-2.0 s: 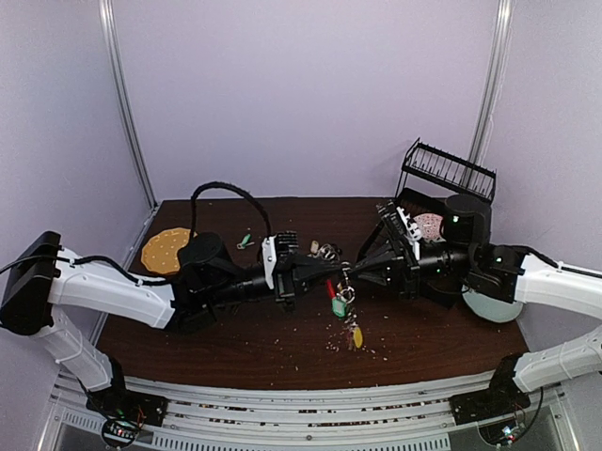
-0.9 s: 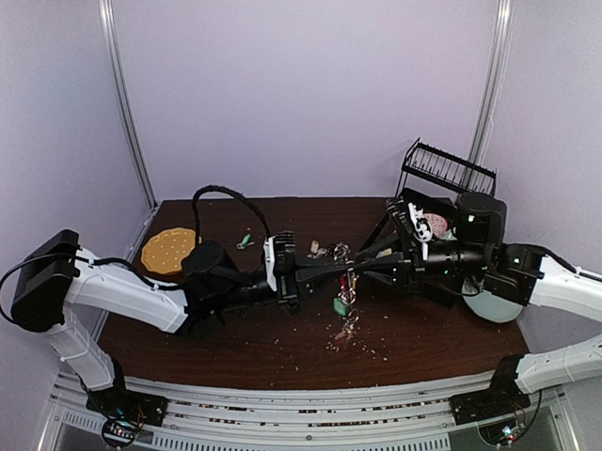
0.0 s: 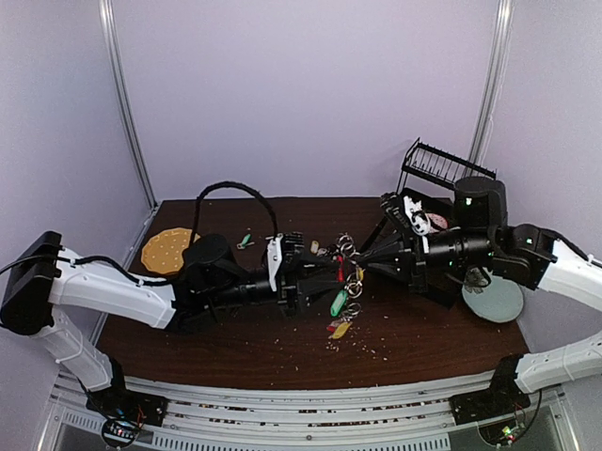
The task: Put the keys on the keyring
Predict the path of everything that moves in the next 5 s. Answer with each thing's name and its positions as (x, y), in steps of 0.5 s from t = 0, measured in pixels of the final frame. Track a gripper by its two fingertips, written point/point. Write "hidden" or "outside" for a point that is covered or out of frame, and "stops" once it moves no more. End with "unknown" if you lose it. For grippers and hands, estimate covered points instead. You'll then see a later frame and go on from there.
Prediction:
red-handled keyring with tagged keys: (346, 284) (352, 301) (352, 302) (348, 304) (348, 305) (349, 308) (343, 306) (340, 301) (340, 299) (339, 297) (339, 292)
left gripper: (340, 262)/(340, 284) (350, 266)/(347, 280) (351, 275)/(349, 286) (351, 276)/(350, 287) (351, 276)/(350, 287) (352, 281)/(351, 287) (348, 281)/(348, 285) (346, 280)/(346, 283) (345, 278)/(345, 281) (347, 275)/(347, 278) (352, 273)/(352, 276)
right gripper: (355, 258)/(357, 262) (357, 272)/(358, 278) (355, 281)/(356, 286) (355, 281)/(356, 286) (355, 281)/(356, 286) (356, 283)/(357, 286) (351, 282)/(352, 286) (358, 269)/(359, 281) (353, 272)/(354, 279) (350, 275)/(351, 278) (355, 269)/(355, 281)

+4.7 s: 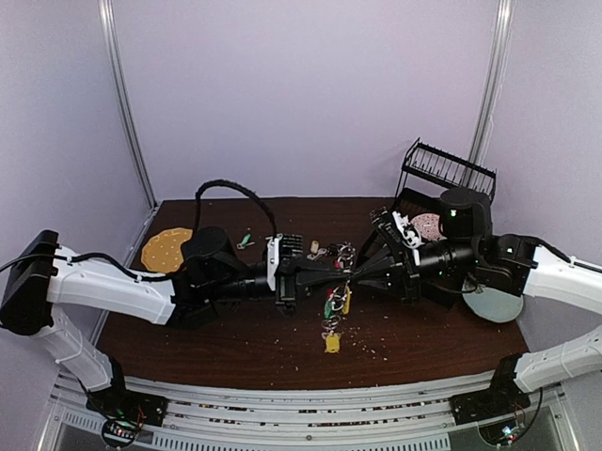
red-handled keyring with tagged keys: (339, 295) (340, 290) (342, 289) (345, 288) (353, 295) (346, 302) (350, 303) (345, 303) (342, 302) (336, 301) (337, 298)
left gripper: (348, 274)/(348, 277) (354, 273)/(354, 275) (353, 271)/(353, 274) (353, 269)/(353, 272) (346, 257)/(347, 281) (342, 263)/(345, 278) (343, 268)/(343, 287) (340, 264)/(341, 281) (340, 267)/(342, 279) (340, 277)/(340, 282) (340, 274)/(340, 277)
right gripper: (350, 274)/(351, 278) (357, 266)/(356, 282) (357, 265)/(357, 276) (356, 265)/(357, 270) (354, 268)/(355, 271) (349, 278)/(351, 281) (350, 280)/(352, 284) (347, 275)/(349, 279) (350, 269)/(351, 275) (361, 258)/(359, 273) (354, 262)/(355, 276)

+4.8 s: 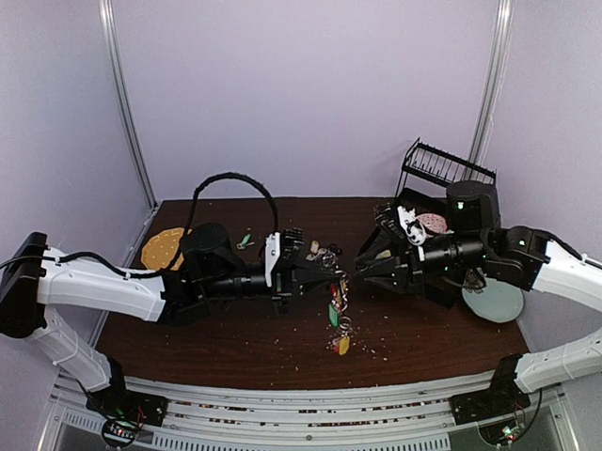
red-handled keyring with tagged keys: (338, 299) (336, 296) (334, 294) (333, 291) (334, 288) (333, 285) (337, 290) (341, 295) (344, 300) stops
left gripper: (340, 274)/(340, 277) (340, 272)/(340, 275) (340, 270)/(340, 273) (340, 267)/(340, 270) (339, 264)/(339, 267) (339, 260)/(339, 264) (340, 262)/(340, 267) (342, 266)/(342, 273) (342, 272)/(341, 277) (338, 272)/(338, 276) (335, 274)/(335, 278)
right gripper: (356, 261)/(357, 276) (351, 264)/(352, 275) (347, 267)/(348, 274) (344, 267)/(345, 271) (342, 263)/(344, 267) (340, 260)/(342, 264) (345, 265)/(346, 270) (347, 271)/(349, 276) (344, 275)/(346, 278) (341, 273)/(343, 277) (338, 274)/(340, 278)

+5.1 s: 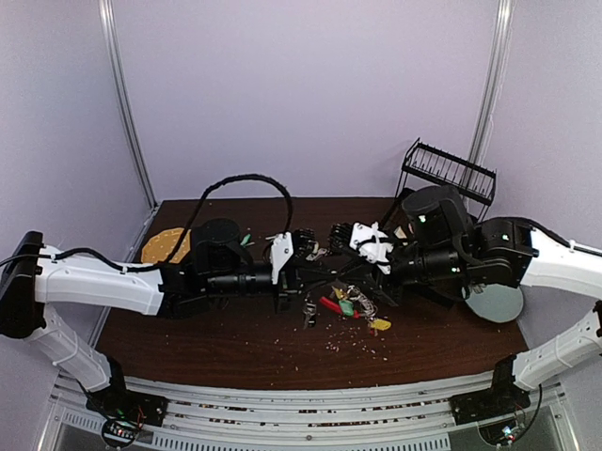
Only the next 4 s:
red-handled keyring with tagged keys: (346, 301) (342, 308) (327, 294) (328, 289) (292, 269) (297, 303) (304, 306) (311, 308) (311, 308)
left gripper: (335, 274)/(335, 278) (332, 278)/(332, 282) (333, 273)/(333, 276) (334, 268)/(334, 271) (292, 247)/(292, 252) (306, 285)/(301, 298) (250, 253)/(247, 267) (193, 221)/(193, 236) (172, 235)/(172, 253)
right gripper: (338, 274)/(340, 278) (339, 280)/(340, 284) (338, 283)/(340, 295) (338, 272)/(340, 280) (353, 259)/(348, 273) (361, 254)/(355, 267) (410, 242)/(410, 255) (458, 231)/(463, 245) (463, 240)/(465, 257)

